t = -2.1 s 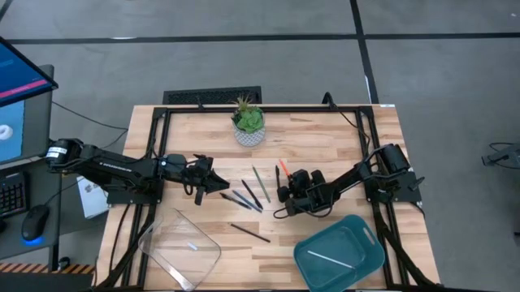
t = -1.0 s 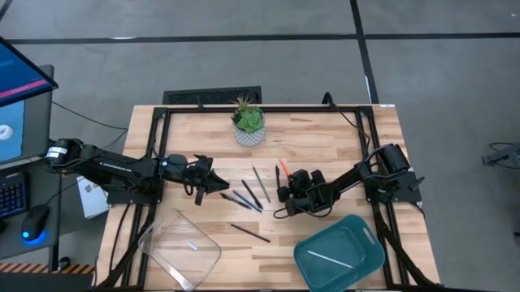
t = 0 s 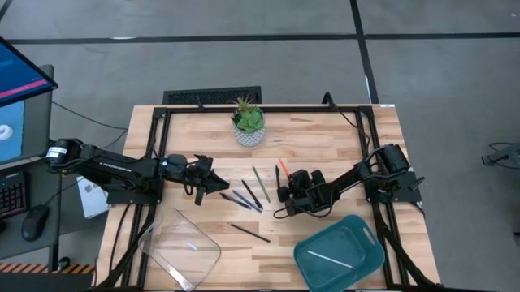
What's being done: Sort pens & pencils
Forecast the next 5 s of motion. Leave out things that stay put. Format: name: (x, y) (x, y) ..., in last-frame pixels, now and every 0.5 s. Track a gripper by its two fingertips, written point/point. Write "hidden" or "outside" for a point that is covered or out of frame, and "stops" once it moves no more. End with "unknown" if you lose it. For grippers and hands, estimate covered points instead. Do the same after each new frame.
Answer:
orange pencil: (289, 177) (289, 177) (289, 177) (287, 176) (274, 171) (266, 165) (271, 187) (289, 205) (303, 196) (313, 182) (312, 177)
robot's left gripper: (230, 185)/(230, 187) (230, 185)/(229, 187) (230, 185)/(229, 187) (230, 185)/(230, 187) (230, 185)/(229, 187) (229, 186)/(229, 187) (230, 185)/(229, 187) (230, 183)/(230, 184) (232, 175)/(232, 177) (230, 155)/(231, 156) (229, 148)/(230, 150)
robot's right gripper: (289, 177)/(291, 176) (289, 177)/(291, 176) (288, 176)/(290, 175) (288, 174)/(289, 173) (271, 167)/(273, 166) (266, 166)/(268, 164) (269, 188)/(271, 186) (291, 208)/(292, 205) (310, 210)/(311, 208) (313, 183)/(315, 181) (313, 178)/(314, 176)

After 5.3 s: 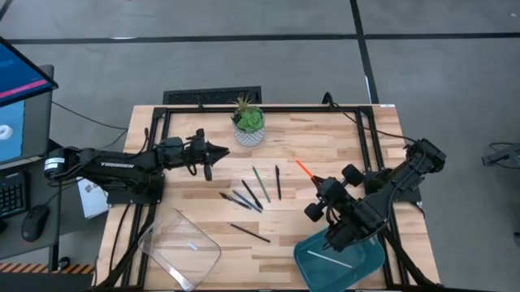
orange pencil: (312, 176) (317, 197) (324, 234) (332, 254) (336, 259) (335, 251) stops
robot's left gripper: (229, 149)/(230, 151) (230, 166)/(230, 167) (230, 182)/(230, 184) (230, 185)/(230, 187) (230, 185)/(230, 187) (230, 185)/(230, 187) (230, 185)/(230, 187) (230, 185)/(230, 187) (231, 179)/(231, 180) (231, 177)/(231, 179) (231, 168)/(231, 170)
robot's right gripper: (312, 178)/(314, 176) (316, 197)/(317, 194) (325, 237)/(326, 234) (337, 256)/(337, 253) (339, 259)/(339, 256) (338, 253)/(339, 250) (334, 250)/(335, 246) (326, 242)/(327, 237) (311, 203)/(314, 199) (308, 188)/(312, 185) (305, 182)/(309, 178)

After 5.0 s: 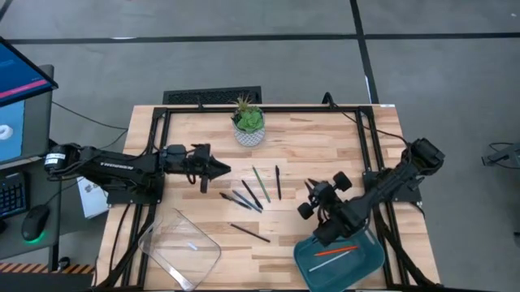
robot's left gripper: (231, 168)/(231, 170) (230, 175)/(230, 177) (233, 175)/(232, 177) (243, 188)/(243, 190) (245, 186)/(244, 188) (247, 181)/(246, 183) (247, 181)/(246, 186) (253, 188)/(251, 192) (252, 188)/(249, 192) (252, 176)/(252, 180) (253, 181)/(251, 186)

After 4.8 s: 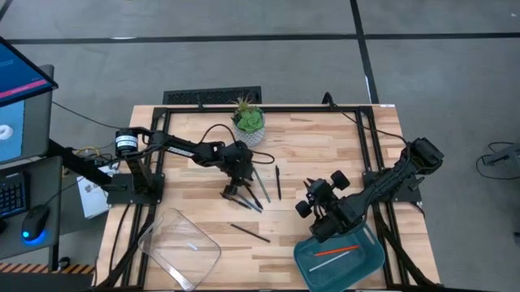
robot's left gripper: (253, 181)/(251, 185) (249, 190)/(247, 194) (251, 187)/(248, 191) (253, 193)/(250, 196) stops

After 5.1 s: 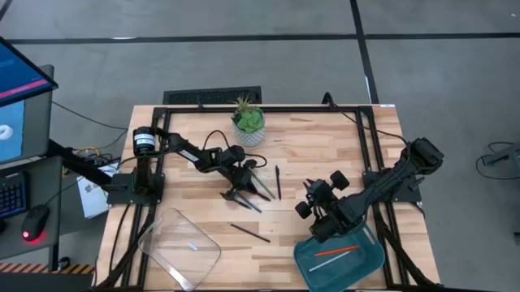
black pen: (255, 191) (256, 191) (257, 192) (256, 195) (247, 200) (237, 213) (231, 228) (217, 229) (202, 230) (190, 241) (179, 249)
robot's left gripper: (253, 193)/(253, 194) (255, 194)/(254, 194) (259, 192)/(259, 193) (258, 194)/(257, 195) (247, 200)/(246, 201) (237, 212)/(236, 213) (230, 226)/(229, 227) (213, 217)/(212, 218) (201, 228)/(200, 228) (190, 240)/(189, 241) (177, 247)/(176, 248)

